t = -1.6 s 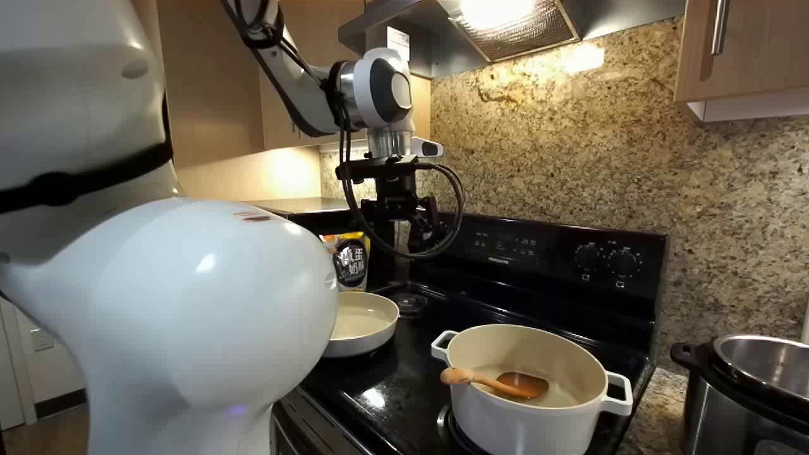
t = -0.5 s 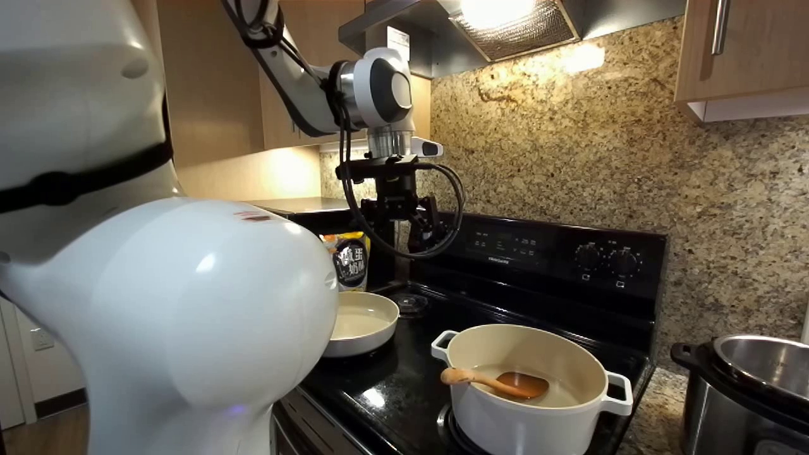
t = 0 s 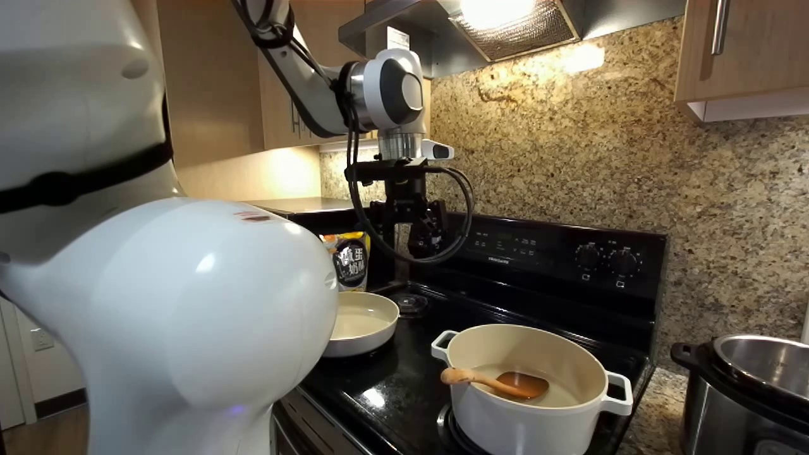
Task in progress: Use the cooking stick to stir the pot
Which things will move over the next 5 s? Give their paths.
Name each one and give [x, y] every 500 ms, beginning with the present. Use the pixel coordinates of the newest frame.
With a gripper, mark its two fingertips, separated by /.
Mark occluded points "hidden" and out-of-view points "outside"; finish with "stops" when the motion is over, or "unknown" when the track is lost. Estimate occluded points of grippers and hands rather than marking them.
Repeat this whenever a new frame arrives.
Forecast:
gripper: [431, 256]/[391, 254] [453, 280]/[410, 273] [486, 303]/[439, 288] [489, 332]/[441, 307] [481, 361]/[434, 328] [476, 393]/[432, 357] [459, 400]/[436, 381] [458, 396]/[452, 392] [463, 388]/[460, 387] [472, 393]/[443, 378] [476, 392]/[438, 372]

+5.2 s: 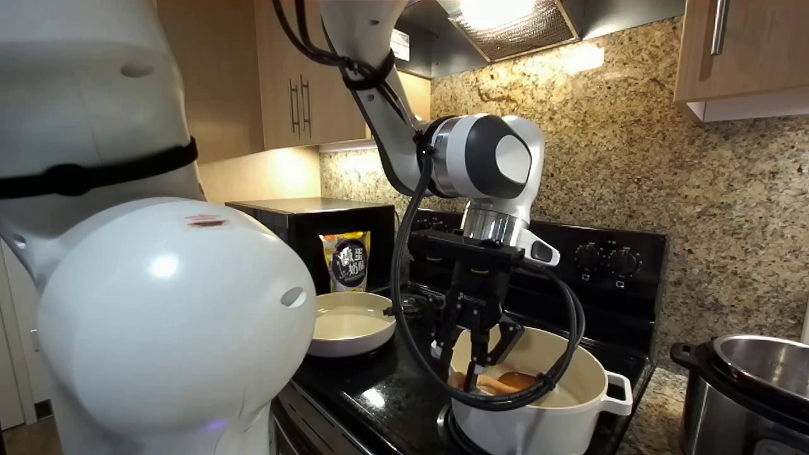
wooden spoon: [496, 383] [495, 381] [508, 374] [520, 368] [507, 374] [498, 377] [501, 375] [508, 373] [516, 374] [497, 375] [480, 366]
gripper: [469, 391]/[443, 377] [464, 387]/[449, 379] [477, 365]/[462, 358] [492, 349]/[475, 343] [474, 360]/[457, 353] [461, 356]/[446, 350] [460, 361]/[446, 354] [473, 358]/[458, 350] [493, 351]/[477, 344] [470, 346]/[453, 341] [454, 332]/[437, 328]

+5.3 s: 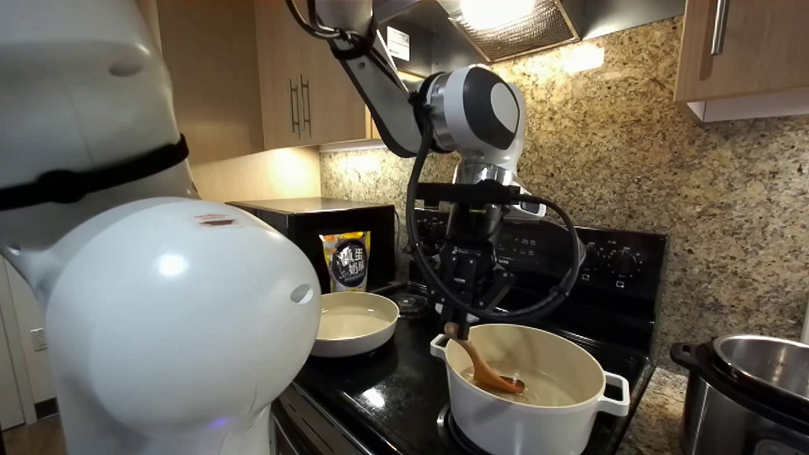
wooden spoon: [485, 368] [503, 371] [500, 373] [496, 374] [495, 375] [511, 377] [501, 380] [479, 370] [500, 372] [517, 380] [497, 377]
gripper: [462, 340]/[446, 335] [477, 348]/[461, 343] [498, 353]/[481, 348] [476, 348]/[458, 344] [469, 356]/[452, 352] [490, 361]/[473, 356] [476, 356]/[458, 352] [459, 346]/[442, 343] [480, 357]/[463, 354] [492, 364]/[474, 359] [469, 365]/[451, 361]

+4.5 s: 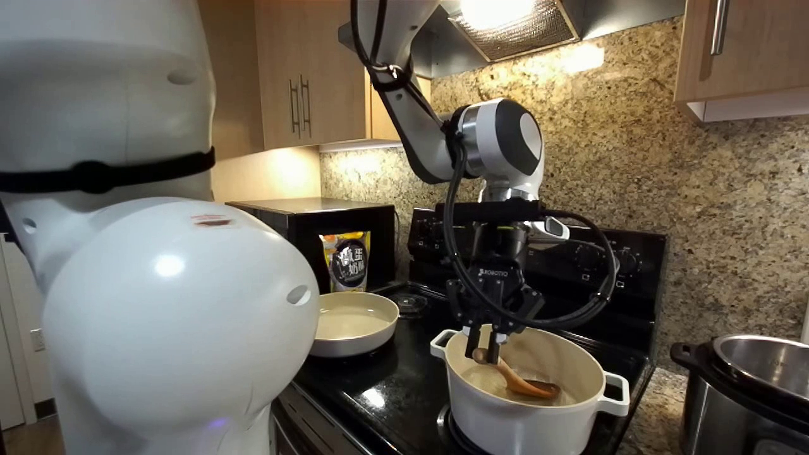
wooden spoon: [518, 380] [499, 377] [479, 374] [489, 372] [498, 377] [491, 385] [473, 375] [491, 372] [500, 376] [506, 379] [482, 371]
gripper: [492, 363]/[475, 359] [471, 366]/[454, 362] [450, 360]/[433, 356] [459, 357]/[444, 352] [475, 357]/[458, 352] [466, 363]/[448, 358] [449, 355]/[431, 350] [465, 357]/[448, 352] [480, 360]/[464, 354] [477, 356]/[461, 351] [453, 347]/[437, 343]

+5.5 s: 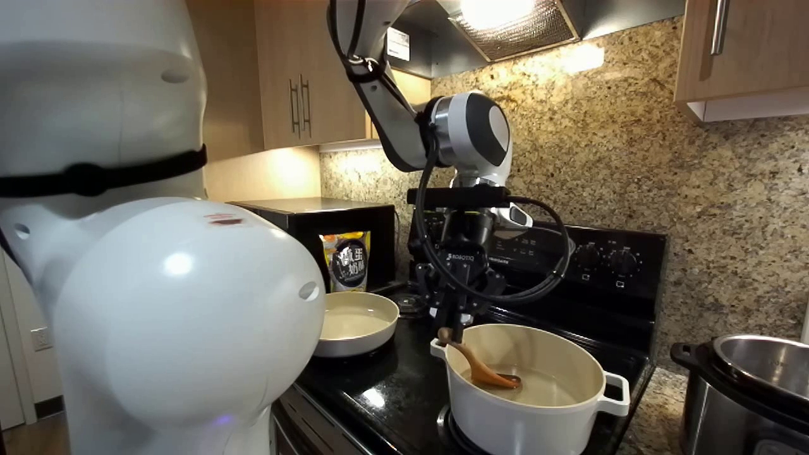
wooden spoon: [482, 368] [477, 370] [473, 373] [471, 372] [477, 372] [487, 376] [498, 380] [492, 375] [483, 368] [494, 372] [504, 376]
gripper: [456, 342]/[440, 339] [470, 351]/[453, 346] [454, 349]/[437, 345] [443, 343]/[426, 341] [456, 348]/[439, 345] [476, 355]/[459, 351] [482, 363]/[465, 358] [458, 341]/[441, 338] [457, 335]/[441, 332] [476, 343]/[460, 340] [488, 347]/[471, 343]

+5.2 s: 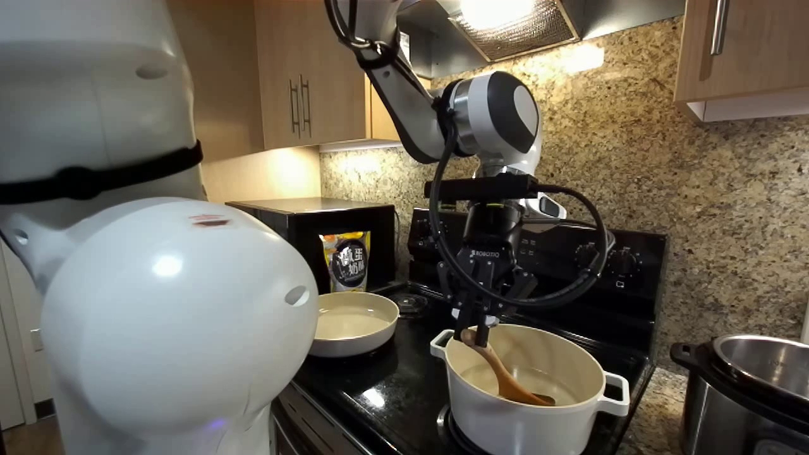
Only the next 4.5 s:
wooden spoon: [508, 378] [497, 373] [505, 371] [514, 374] [492, 370] [474, 364] [496, 372] [508, 379] [477, 369] [484, 367]
gripper: [481, 346]/[464, 342] [468, 341]/[451, 338] [485, 341]/[469, 338] [494, 348]/[477, 344] [472, 336]/[455, 333] [457, 330]/[440, 327] [478, 348]/[461, 344] [496, 354]/[478, 348] [470, 341]/[451, 335] [473, 339]/[455, 334]

